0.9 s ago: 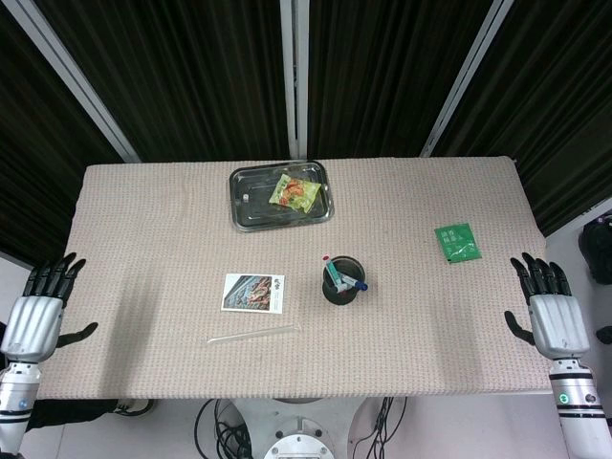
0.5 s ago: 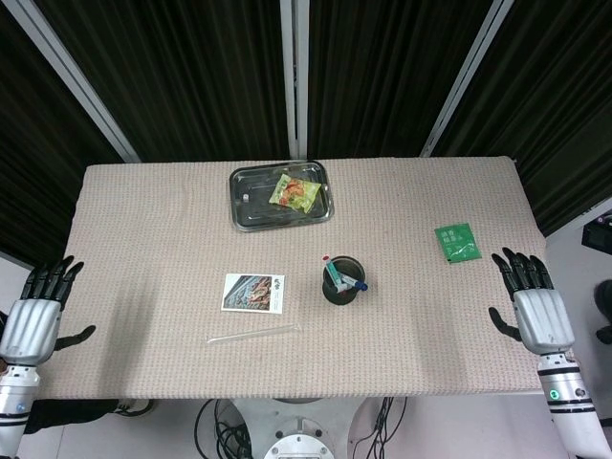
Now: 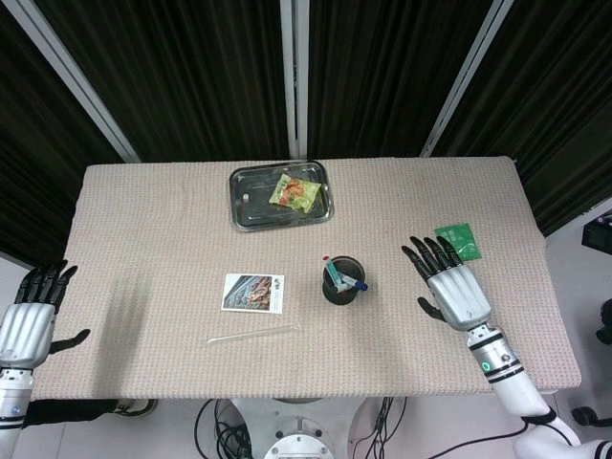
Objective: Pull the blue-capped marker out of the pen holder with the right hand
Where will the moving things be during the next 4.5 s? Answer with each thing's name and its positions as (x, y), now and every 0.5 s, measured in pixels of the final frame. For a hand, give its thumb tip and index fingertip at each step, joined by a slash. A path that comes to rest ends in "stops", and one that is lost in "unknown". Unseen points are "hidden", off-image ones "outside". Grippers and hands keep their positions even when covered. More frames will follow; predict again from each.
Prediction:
blue-capped marker: (350, 280) (350, 280) (350, 280) (350, 280) (349, 280) (349, 280) (354, 277) (392, 259) (413, 257) (403, 273)
right robot hand: (420, 298)/(403, 247) (381, 301)/(361, 261) (370, 297)/(357, 269) (365, 293)/(357, 273) (361, 290)/(357, 276) (360, 288)/(357, 275) (363, 283)/(360, 269) (406, 271)/(403, 258) (424, 268)/(422, 256) (413, 288)/(401, 246)

